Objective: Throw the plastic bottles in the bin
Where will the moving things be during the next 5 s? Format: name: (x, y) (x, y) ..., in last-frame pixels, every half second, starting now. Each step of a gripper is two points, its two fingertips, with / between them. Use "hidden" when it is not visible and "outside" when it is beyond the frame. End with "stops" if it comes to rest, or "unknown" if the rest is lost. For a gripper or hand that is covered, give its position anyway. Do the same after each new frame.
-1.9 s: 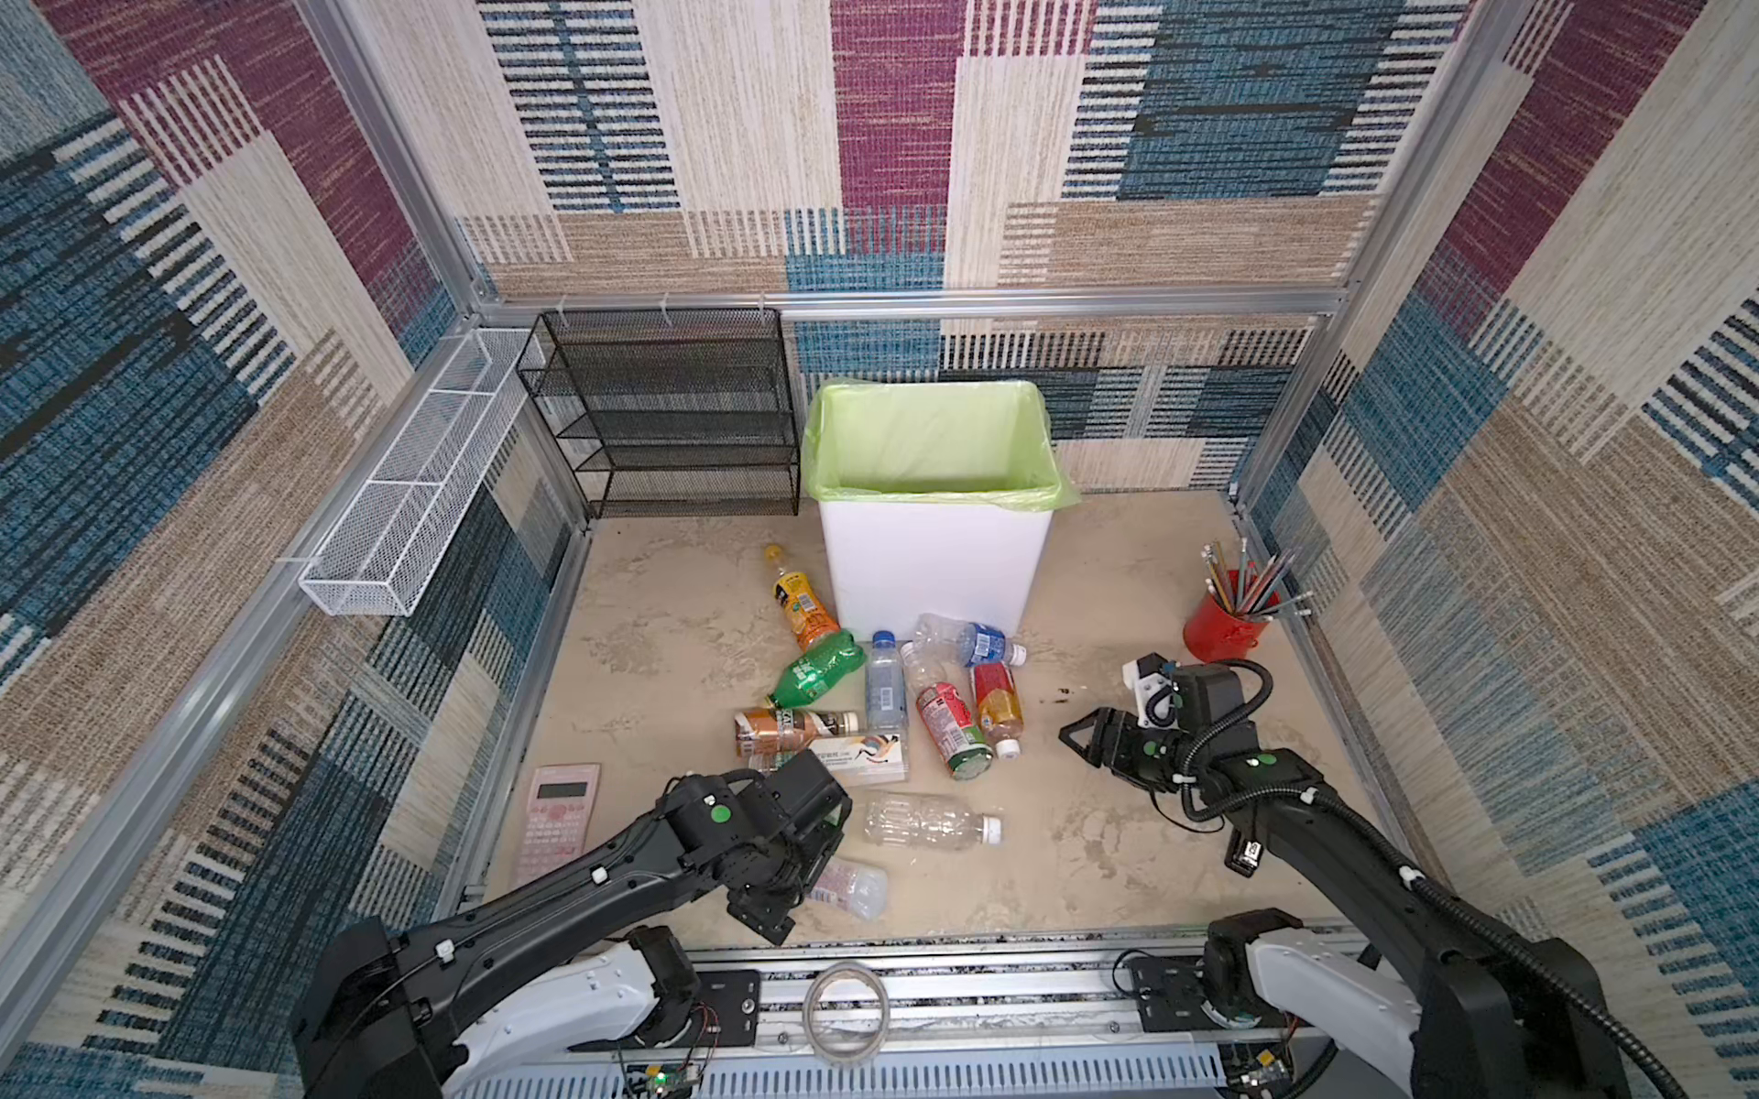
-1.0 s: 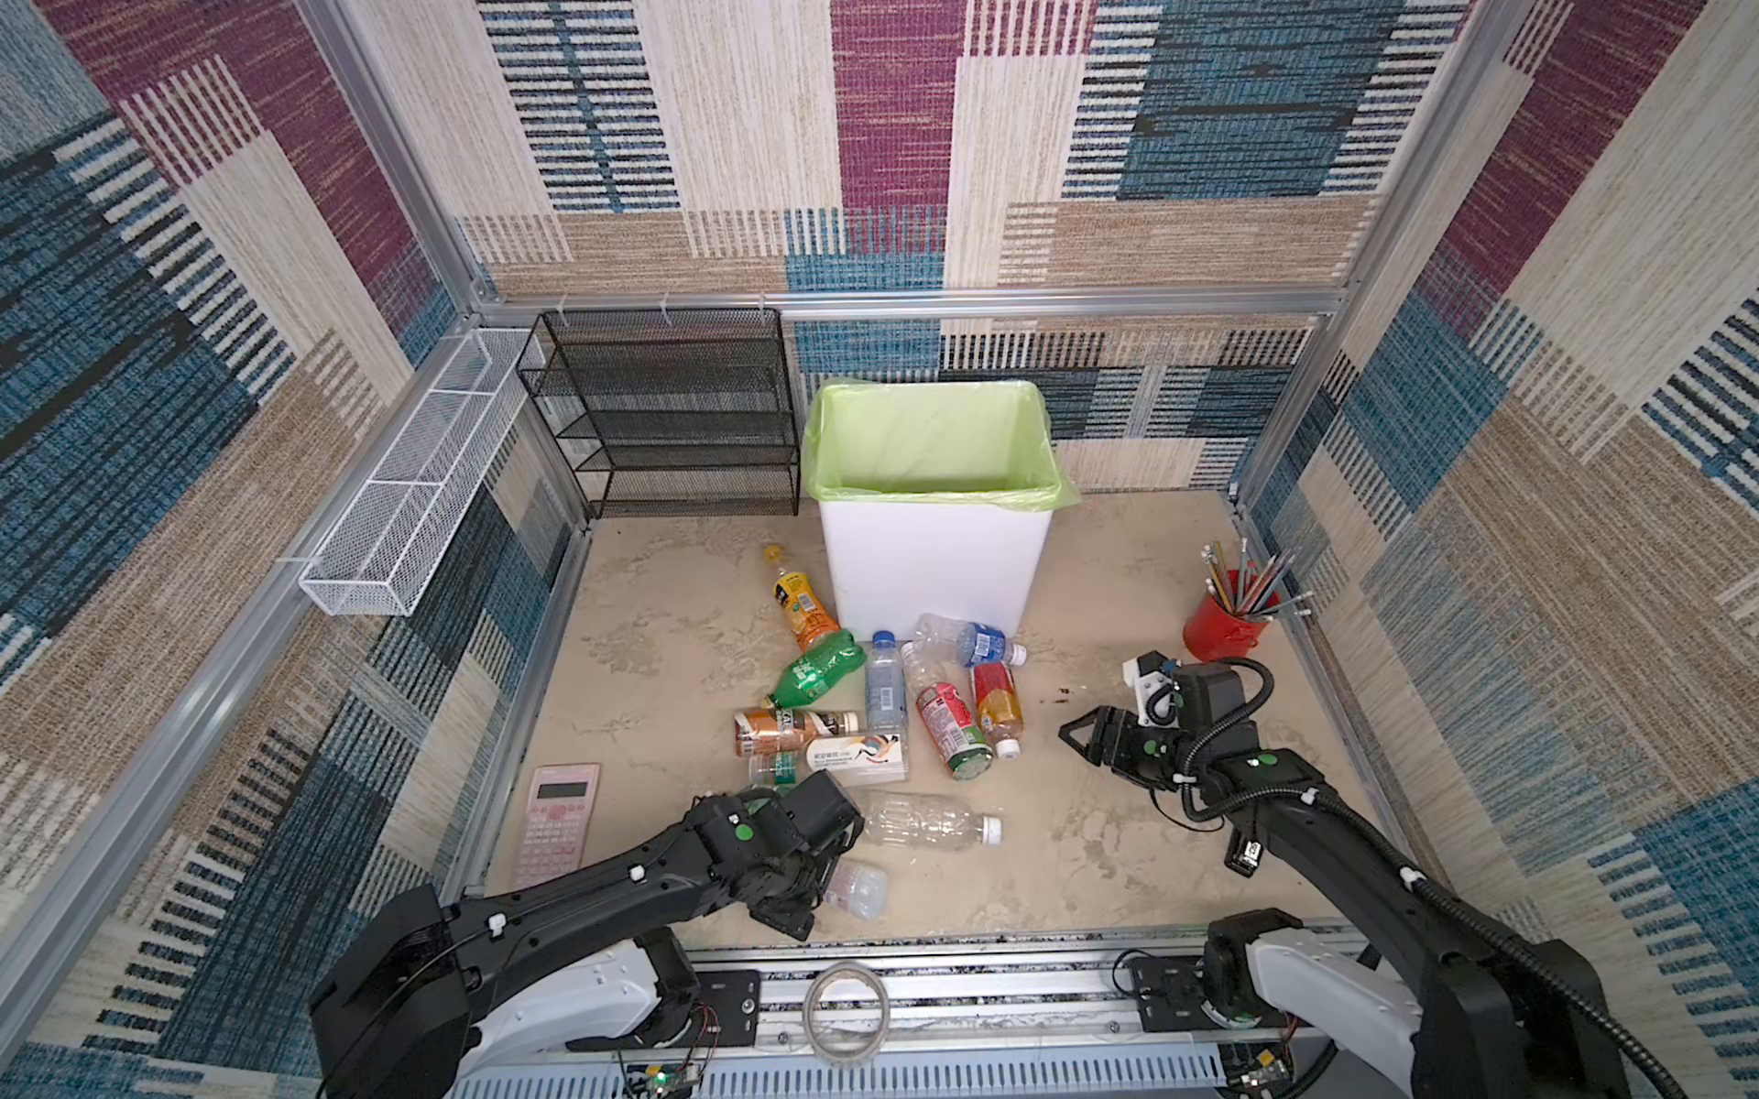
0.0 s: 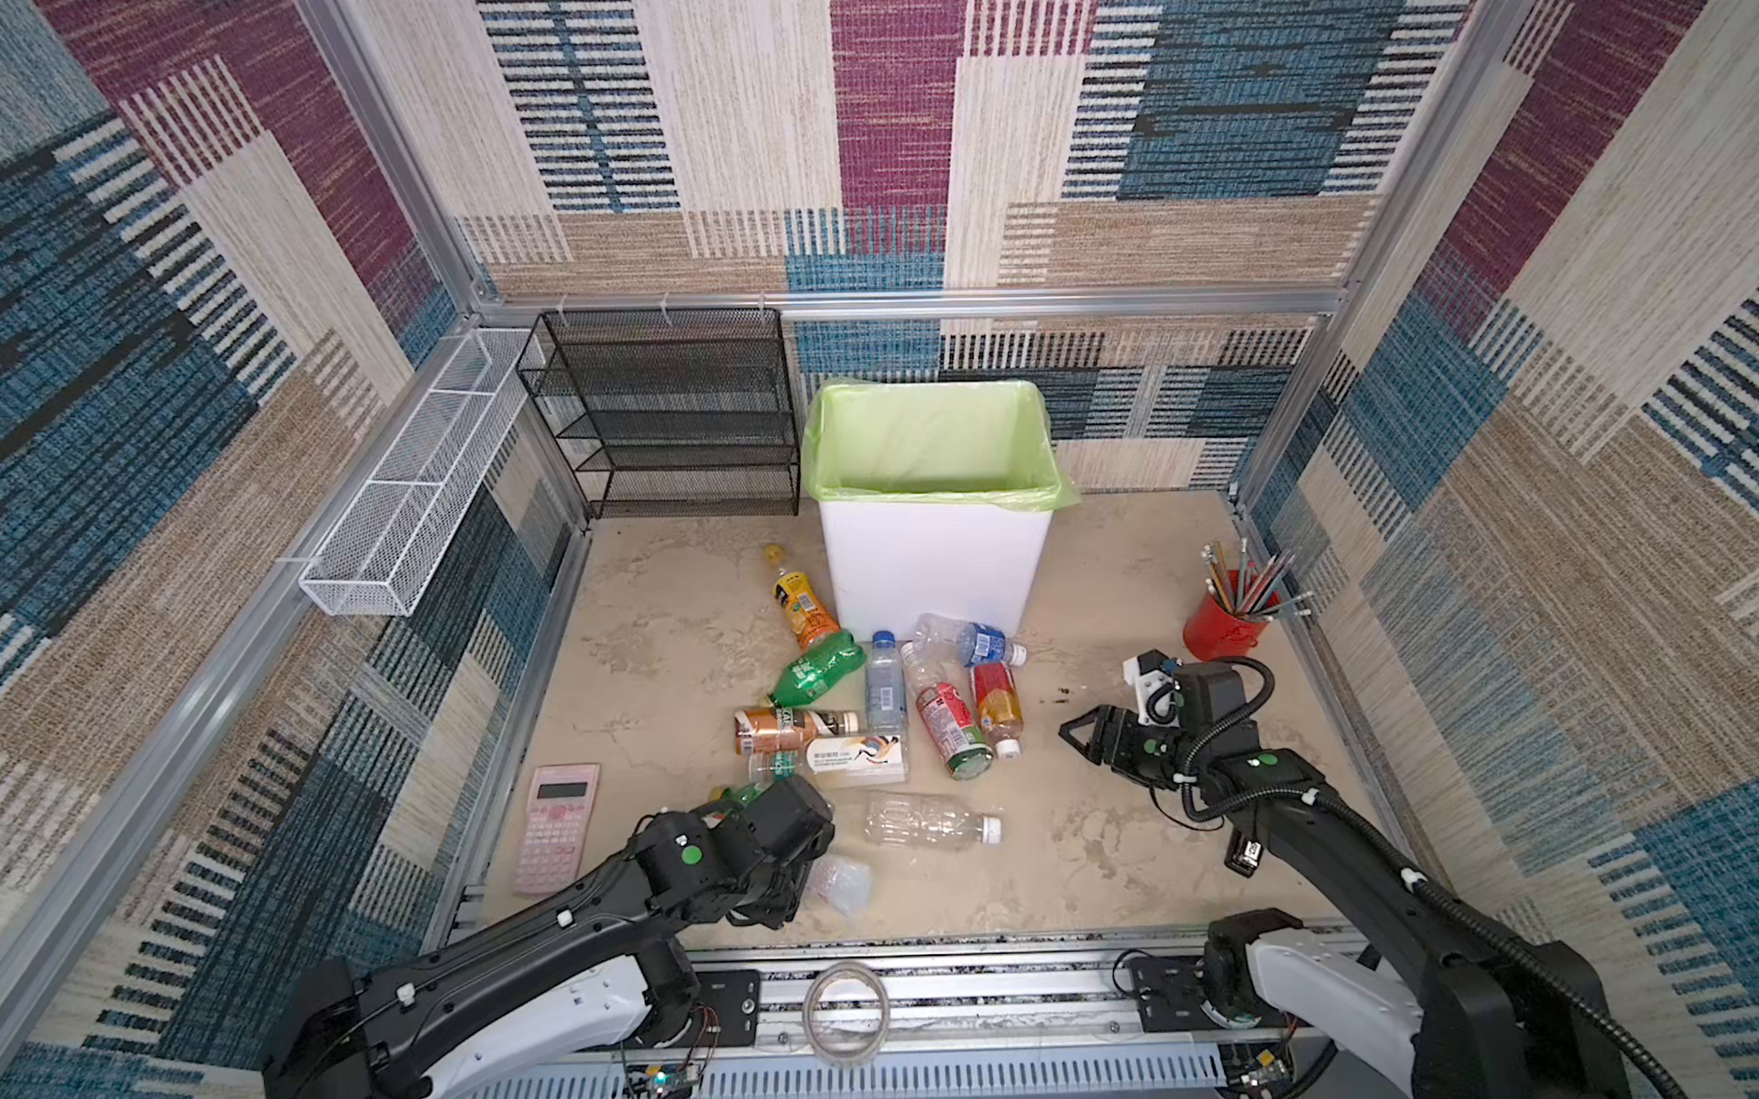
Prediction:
white bottle with red cap: (811, 860) (784, 729) (843, 456) (918, 357) hidden hidden hidden hidden hidden hidden hidden
left gripper: (780, 920)/(814, 841) (777, 767)/(806, 710) (855, 523)/(881, 442) (914, 364)/(933, 276) (853, 519)/(869, 445) (793, 675)/(804, 615) (789, 717)/(798, 664) (787, 726)/(795, 676) stops
right gripper: (1058, 734)/(1094, 767) (1056, 726)/(1094, 759) (1057, 713)/(1094, 748) (1059, 707)/(1095, 743) (1053, 713)/(1088, 746) (1046, 719)/(1082, 749) (1016, 709)/(1052, 737) (993, 704)/(1029, 729) stops

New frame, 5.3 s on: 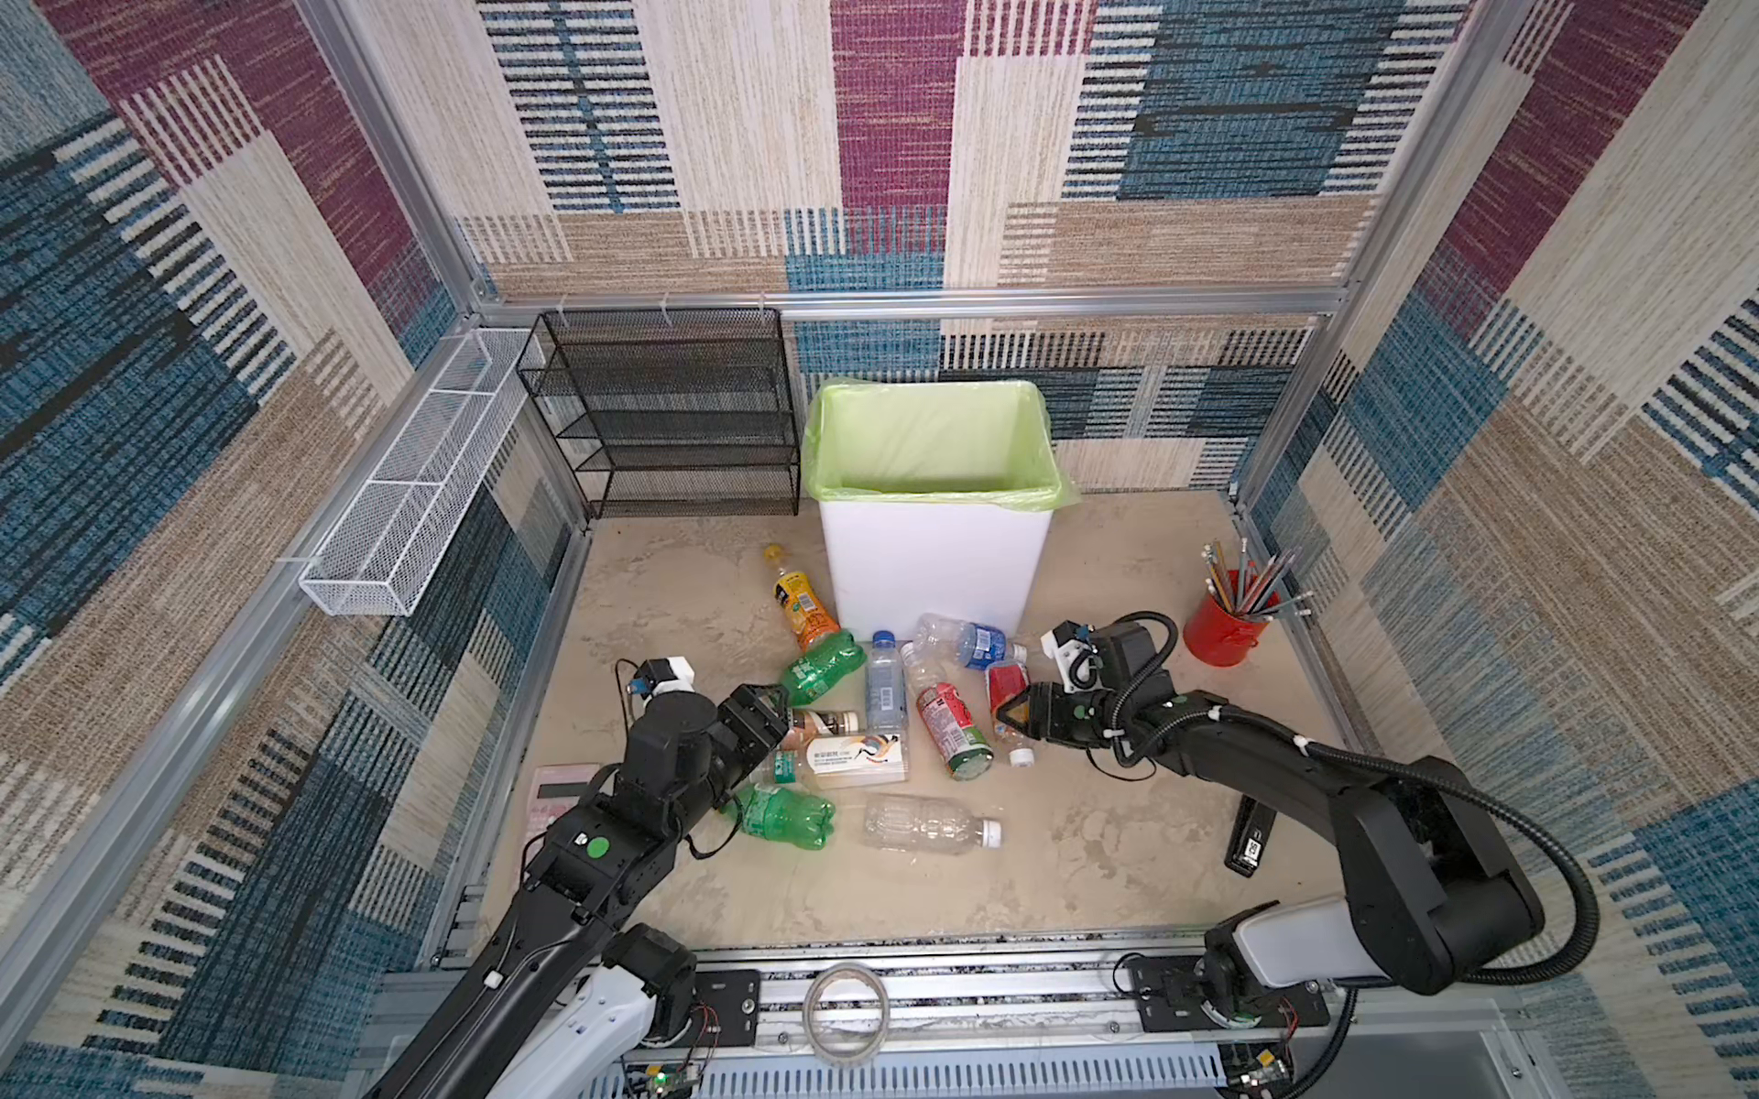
amber tea bottle with red label: (1009, 709) (1066, 676) (1058, 490) (1009, 319) hidden hidden hidden hidden hidden hidden hidden
left gripper: (780, 734)/(786, 687) (786, 731)/(792, 684) (791, 716)/(798, 667) (785, 715)/(793, 664) (780, 726)/(788, 677) (765, 773)/(777, 721) (738, 840)/(763, 783) (744, 872)/(770, 796) (754, 891)/(778, 798) (759, 884)/(780, 790) (761, 876)/(779, 784)
right gripper: (995, 712)/(1031, 734) (1050, 679)/(1086, 717) (1064, 457)/(1103, 523) (1078, 284)/(1112, 364) (1087, 532)/(1120, 591) (1054, 724)/(1092, 754) (1048, 753)/(1086, 778) stops

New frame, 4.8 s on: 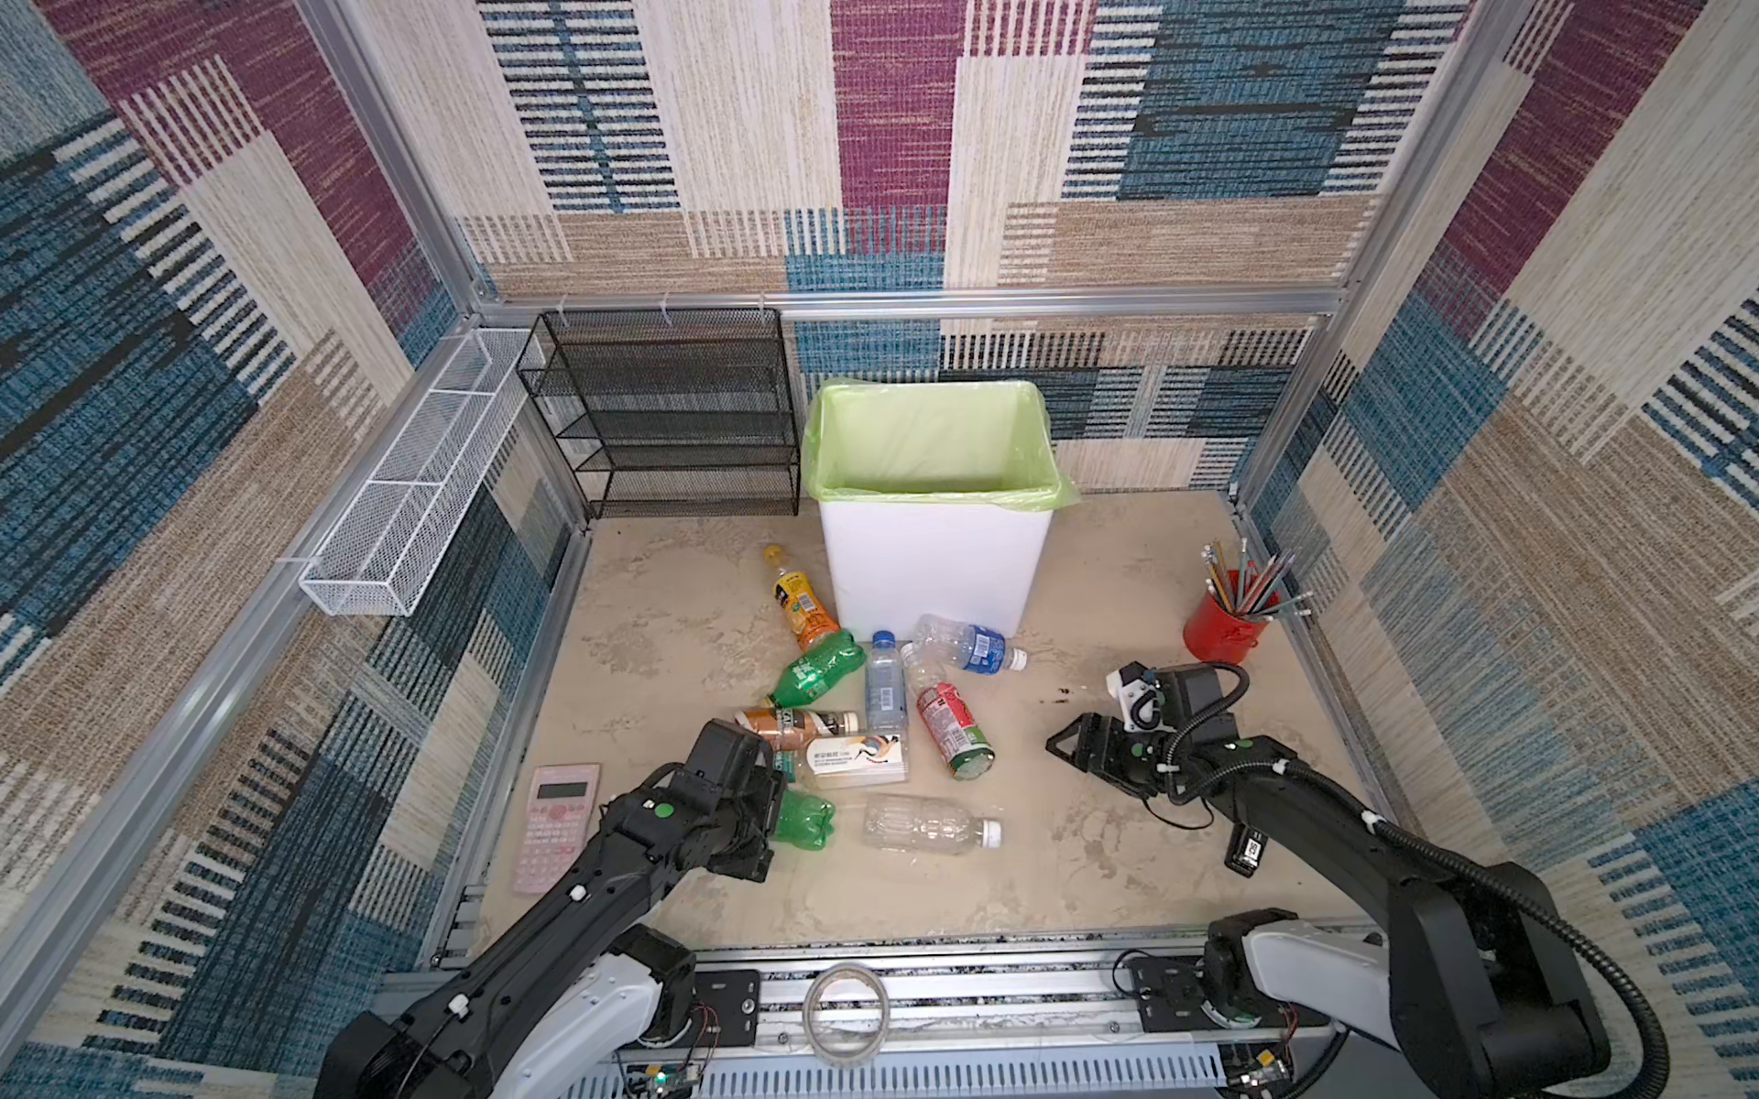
green bottle with yellow cap: (775, 813) (775, 813) (774, 814) (770, 812) (757, 777) (788, 648) (898, 348) hidden hidden hidden hidden
left gripper: (761, 879)/(780, 786) (761, 873)/(778, 783) (761, 870)/(777, 784) (756, 858)/(774, 782) (744, 809)/(768, 749) (790, 674)/(809, 618) (893, 358)/(912, 286) (844, 407)/(859, 320) (797, 648)/(811, 586) (786, 739)/(797, 695) (783, 750)/(797, 709)
right gripper: (1044, 745)/(1083, 769) (1044, 745)/(1083, 769) (1044, 745)/(1083, 769) (1044, 743)/(1082, 767) (1042, 732)/(1078, 757) (1039, 720)/(1078, 747) (1041, 717)/(1080, 745) (1042, 713)/(1080, 740) (1028, 716)/(1067, 743) (987, 728)/(1025, 753) (959, 717)/(992, 742)

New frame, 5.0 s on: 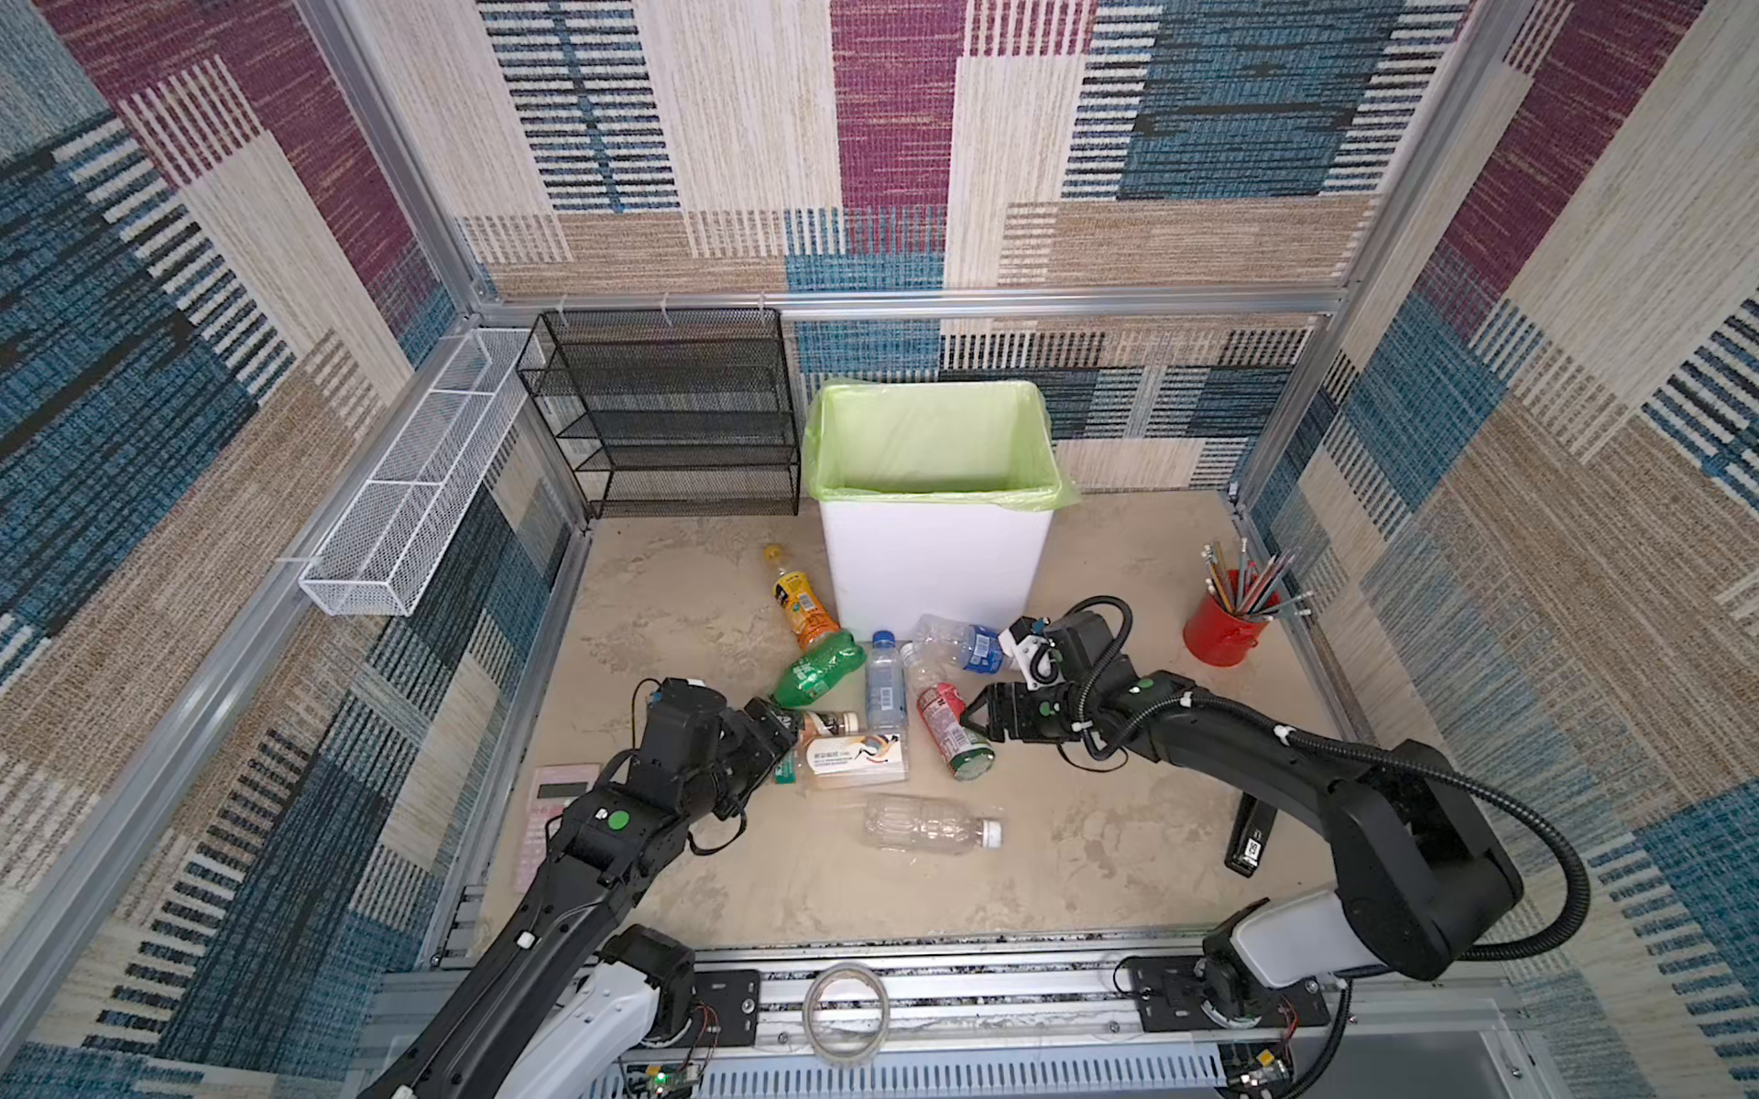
clear bottle with red and green label: (945, 714) (945, 714) (955, 719) (964, 724) (979, 731) (1038, 696) (1047, 556) (882, 484) hidden hidden hidden
clear bottle with blue label: (967, 643) (967, 643) (974, 643) (981, 643) (987, 643) (979, 665) (982, 701) (989, 756) (992, 780) (992, 797) (992, 797)
left gripper: (783, 750)/(797, 709) (783, 750)/(797, 709) (784, 750)/(798, 710) (785, 750)/(799, 711) (786, 750)/(800, 712) (792, 742)/(805, 703) (791, 739)/(805, 700) (786, 739)/(800, 698) (786, 745)/(800, 703) (783, 758)/(797, 717) (747, 829)/(787, 751)
right gripper: (959, 717)/(992, 742) (937, 720)/(970, 742) (948, 731)/(981, 754) (960, 742)/(991, 766) (973, 756)/(1006, 780) (1032, 730)/(1068, 767) (1043, 583)/(1086, 636) (1014, 261)/(1044, 330) (1077, 511)/(1113, 569) (1064, 731)/(1102, 767) (1056, 738)/(1095, 771)

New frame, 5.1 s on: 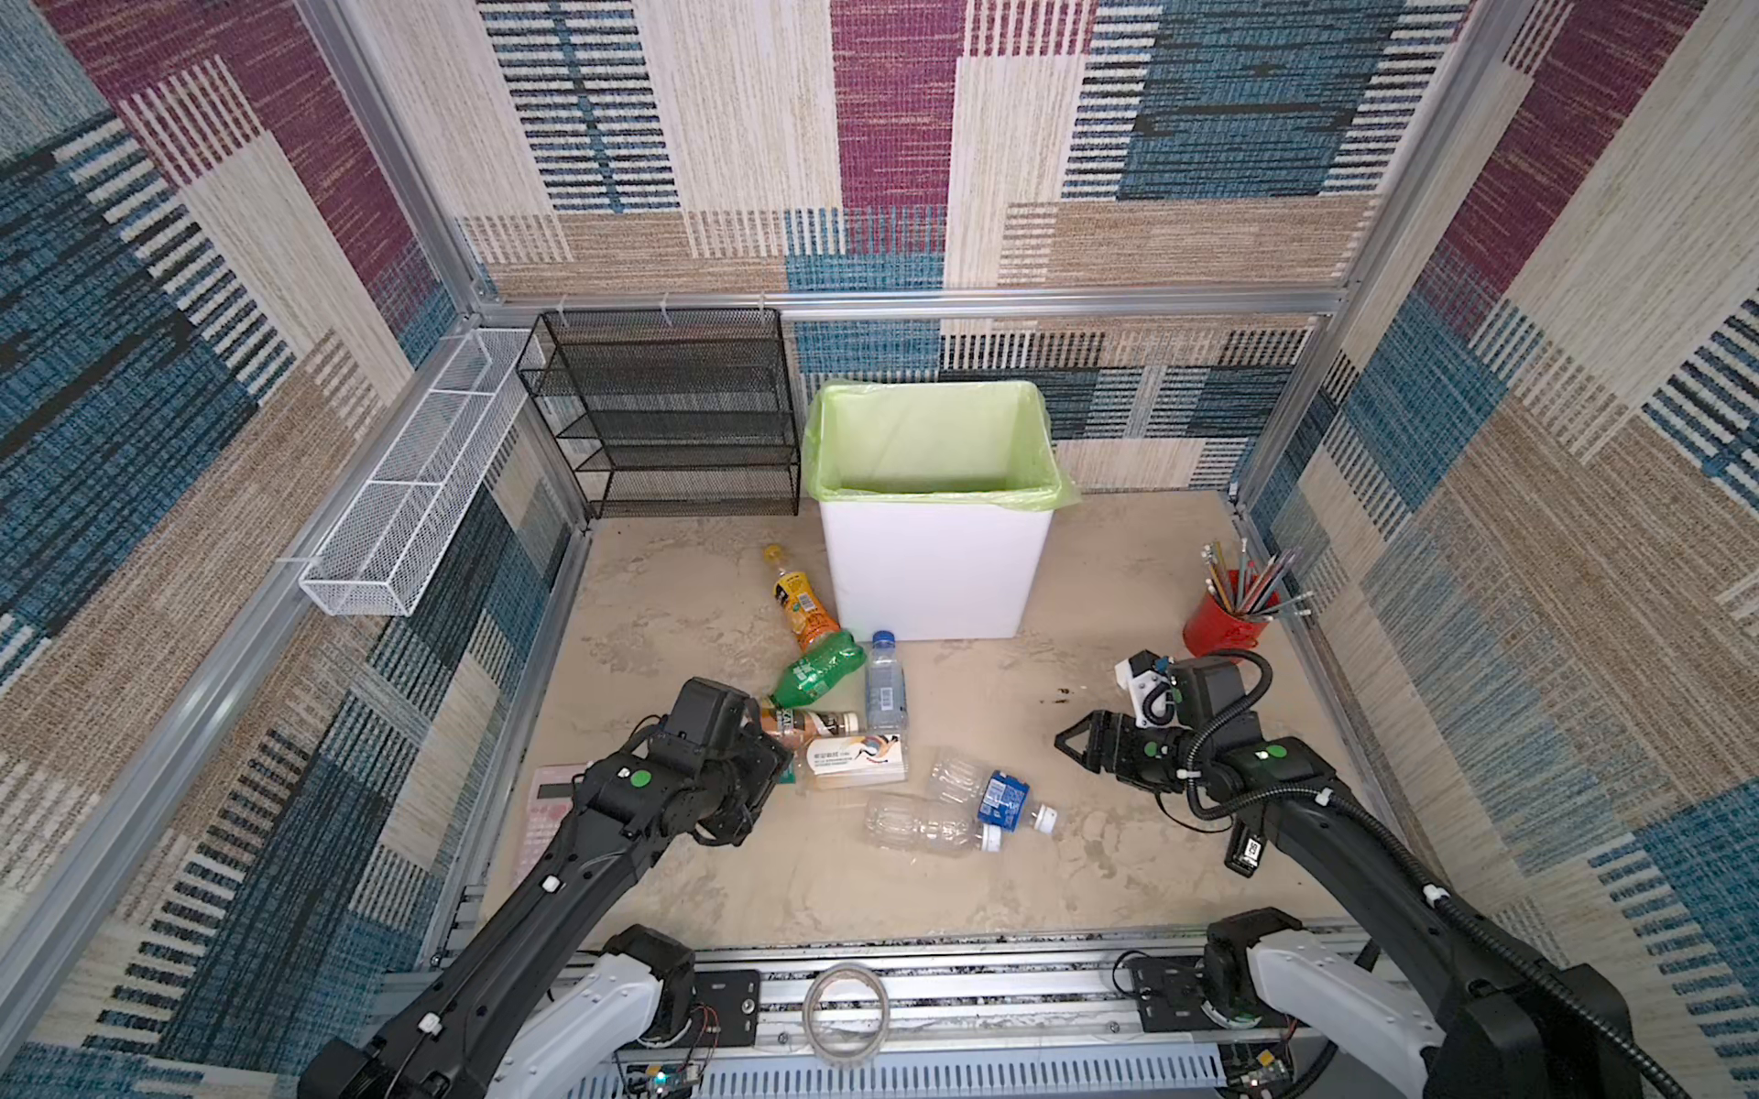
clear unlabelled bottle with white cap: (929, 822) (929, 822) (929, 822) (929, 822) (930, 828) (932, 835) (929, 841) (918, 843) (871, 788) (885, 605) (976, 322)
left gripper: (742, 838)/(786, 756) (789, 868)/(836, 780) (827, 890)/(866, 802) (869, 900)/(902, 810) (883, 900)/(917, 811) (893, 898)/(929, 811) (896, 893)/(929, 813) (890, 882)/(921, 811) (836, 843)/(868, 762) (844, 647)/(878, 566) (904, 338)/(948, 248)

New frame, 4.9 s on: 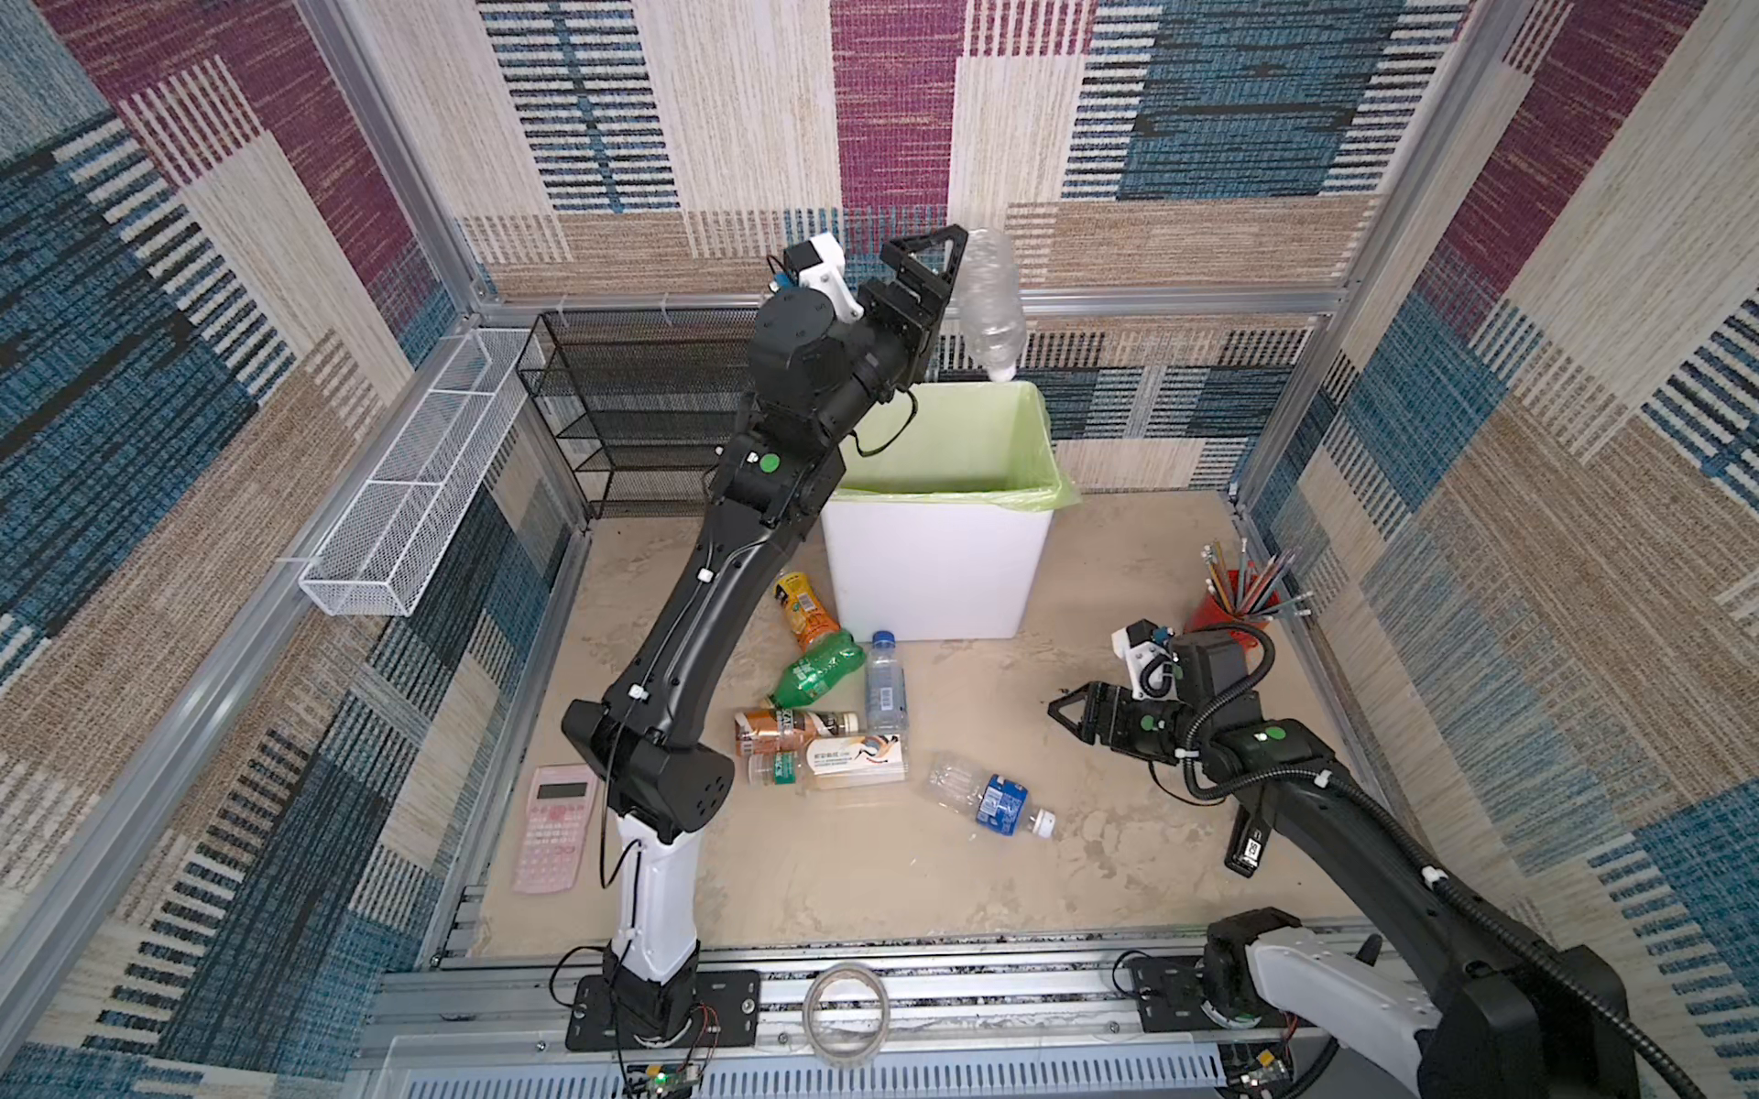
clear unlabelled bottle with white cap: (989, 299) (890, 469) stops
clear bottle with blue label: (989, 797) (989, 797) (989, 797) (989, 797) (989, 801) (989, 807) (989, 815) (992, 815) (1018, 785) (1047, 743) (1066, 690)
left gripper: (918, 321)/(965, 231) (816, 447)/(843, 362) (780, 661)/(805, 593) (766, 801)/(793, 700) (764, 837)/(792, 721) (764, 847)/(788, 726) stops
right gripper: (1047, 706)/(1086, 742) (1050, 711)/(1086, 744) (1041, 732)/(1081, 762) (1004, 754)/(1043, 784) (971, 778)/(1011, 802) (954, 793)/(992, 815) (953, 806)/(992, 823) (957, 811)/(998, 824) (986, 771)/(1028, 793) (1020, 724)/(1064, 756) (1047, 668)/(1088, 714)

